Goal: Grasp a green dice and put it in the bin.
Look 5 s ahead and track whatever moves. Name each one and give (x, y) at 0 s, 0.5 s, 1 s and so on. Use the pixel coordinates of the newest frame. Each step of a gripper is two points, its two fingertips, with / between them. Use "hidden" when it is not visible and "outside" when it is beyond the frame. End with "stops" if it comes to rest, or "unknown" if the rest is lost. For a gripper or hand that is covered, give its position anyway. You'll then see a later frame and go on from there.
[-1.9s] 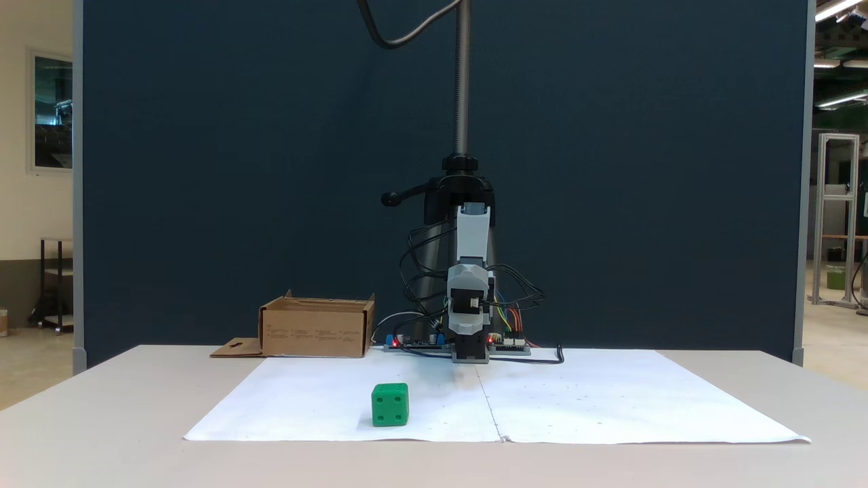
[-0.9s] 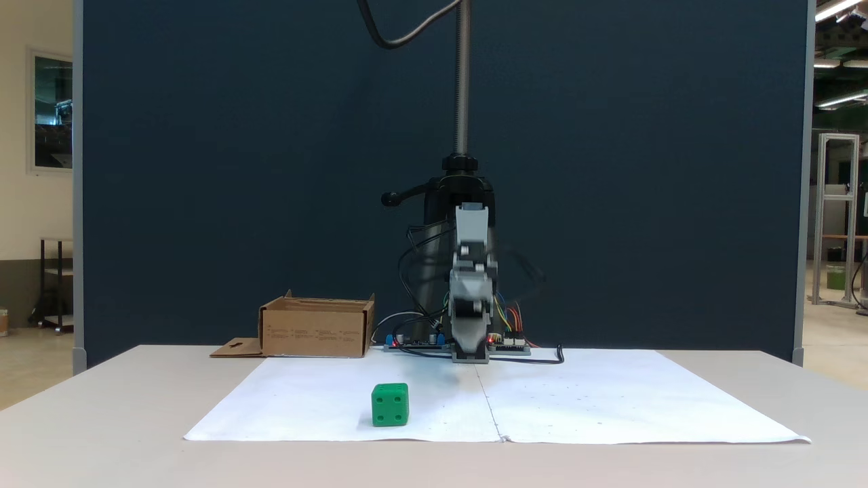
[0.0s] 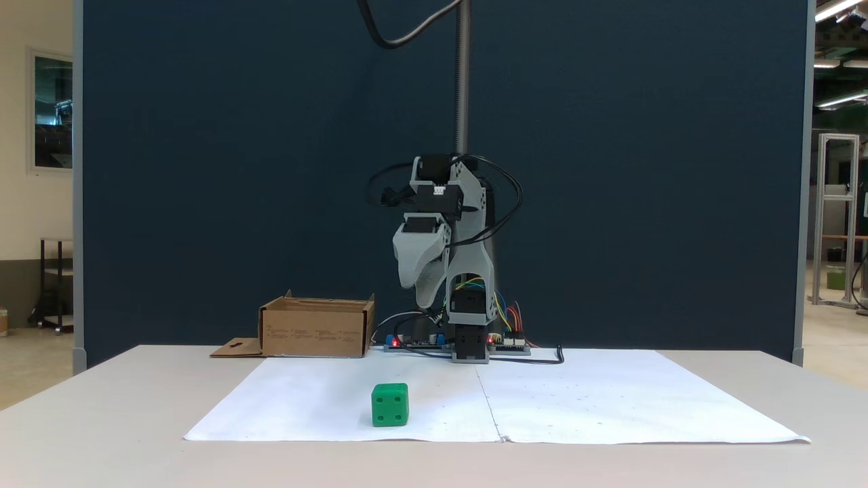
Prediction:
gripper: (400, 222)/(413, 263) (368, 291)/(390, 315) (336, 314)/(371, 337) (329, 323)/(367, 345) (335, 348)/(374, 368) (333, 367)/(373, 386) (330, 378)/(370, 397) (329, 394)/(370, 411) (330, 395)/(369, 412) (331, 400)/(367, 416) (322, 398)/(359, 415)

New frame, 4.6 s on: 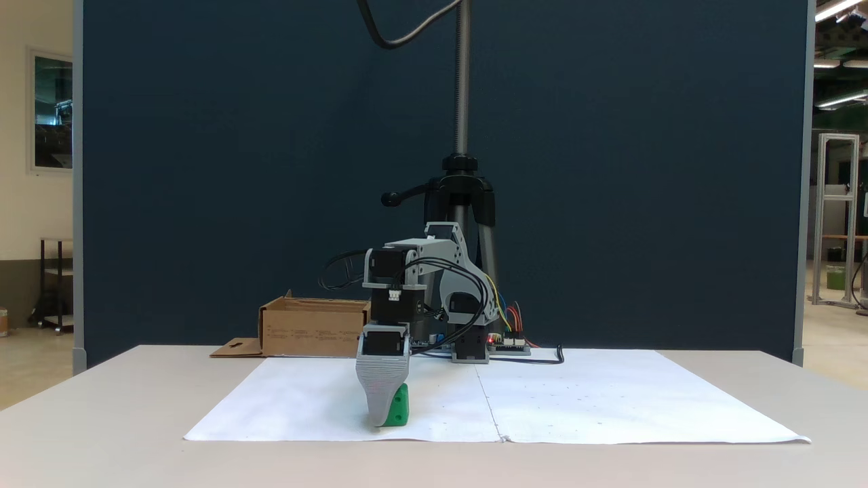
green dice: (391, 404) (391, 405) (371, 368) (339, 305) (307, 243) (309, 255) (319, 287) hidden hidden hidden hidden
gripper: (328, 399)/(363, 415) (324, 402)/(359, 418) (340, 412)/(361, 422) (284, 254)/(299, 274) (234, 184)/(246, 203) (256, 220)/(267, 234) (274, 273)/(283, 284) (268, 269)/(282, 289) (252, 232)/(263, 255) (232, 151)/(244, 189) (296, 133)/(307, 180)

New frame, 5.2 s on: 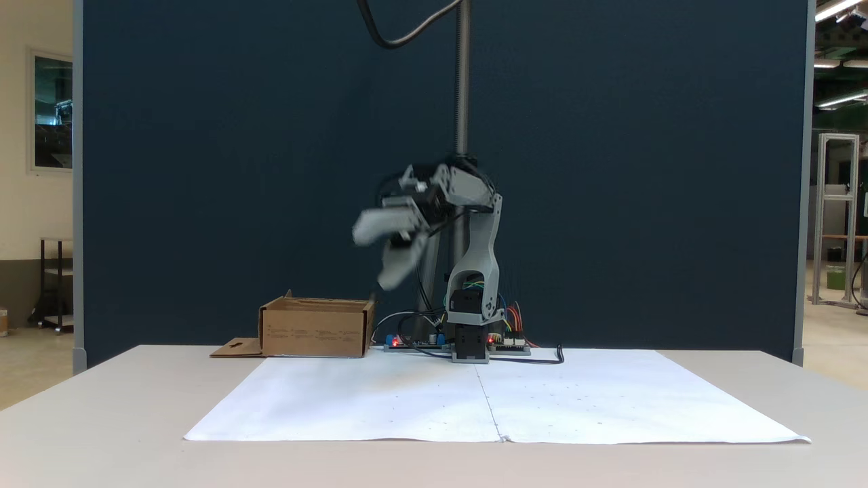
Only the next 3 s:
gripper: (338, 154)/(348, 202) (429, 250)/(435, 293) (479, 246)/(483, 290) (487, 231)/(493, 273) (482, 199)/(489, 234) (479, 189)/(487, 220) (478, 189)/(486, 220)

